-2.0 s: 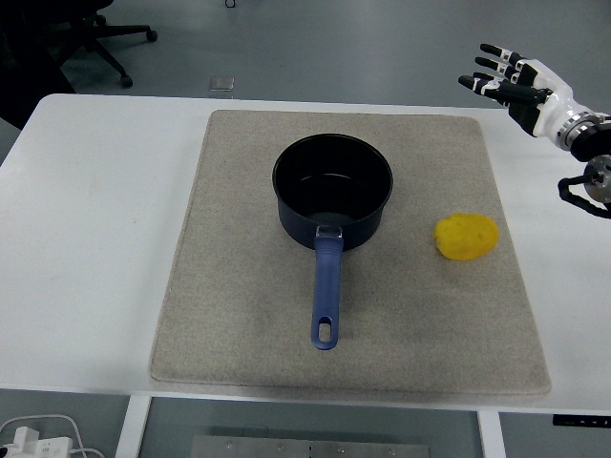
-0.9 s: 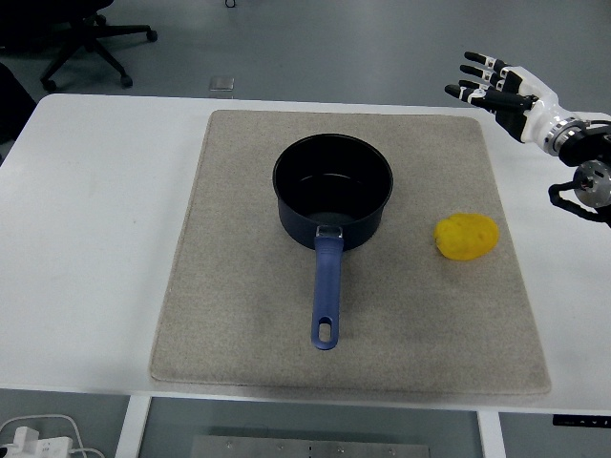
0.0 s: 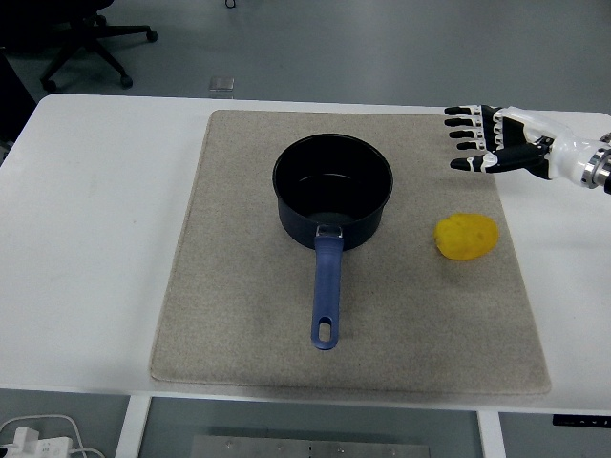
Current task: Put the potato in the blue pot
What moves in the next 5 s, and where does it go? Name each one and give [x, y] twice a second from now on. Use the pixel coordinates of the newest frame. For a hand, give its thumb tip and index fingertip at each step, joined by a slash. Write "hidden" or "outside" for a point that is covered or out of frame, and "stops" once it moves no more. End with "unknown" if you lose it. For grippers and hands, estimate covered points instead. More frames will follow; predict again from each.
yellow potato: [466, 237] [466, 237] [466, 237] [466, 237] [466, 237] [466, 237] [463, 241] [460, 247] [463, 246] [469, 234] [466, 190]
right robot hand: [452, 164]/[445, 112] [476, 212]/[456, 155] [477, 223]/[456, 158] [468, 242]/[448, 175] [464, 255]/[445, 192] [462, 254]/[446, 204] [458, 255]/[443, 218] [454, 260]/[440, 226] [457, 258]/[444, 225] [461, 244]/[450, 212] [459, 202]/[448, 167]

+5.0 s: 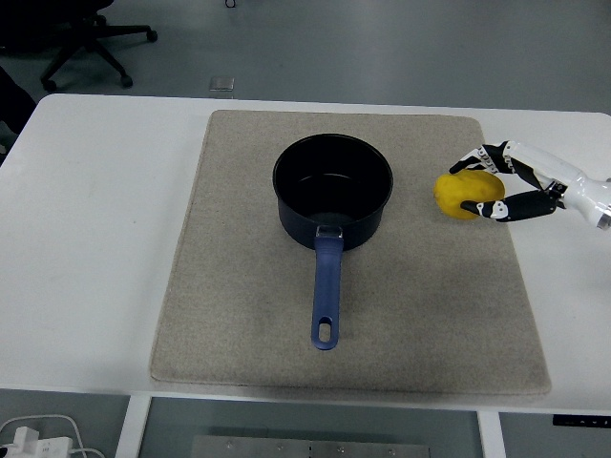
yellow potato: [469, 194] [438, 152] [381, 139] [322, 141] [287, 155] [312, 165] [322, 167] [329, 163] [335, 159] [338, 155] [325, 181]
right robot hand: [461, 205]/[451, 171] [431, 165]/[419, 129] [374, 152]/[360, 116] [315, 155]/[300, 120] [281, 168]/[264, 135] [305, 178]/[289, 148] [315, 180]/[300, 151] [322, 176]/[307, 147] [327, 172]/[313, 143] [330, 167]/[316, 138] [342, 162]/[321, 100]

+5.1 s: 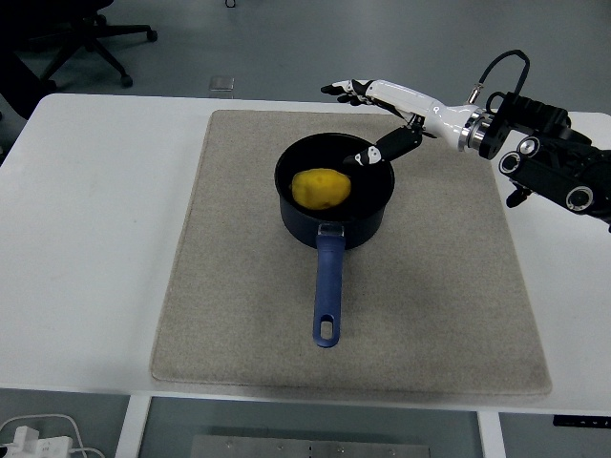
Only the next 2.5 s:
yellow potato: [321, 189] [309, 198] stops
right robot hand: [345, 160]/[322, 90] [381, 132]/[362, 59] [426, 99]/[424, 31] [450, 69]/[470, 29] [455, 55]/[480, 32] [465, 40]/[491, 26]
human hand on the left: outside outside outside [66, 7]/[72, 12] [62, 54]/[75, 59] [20, 104]/[32, 103]

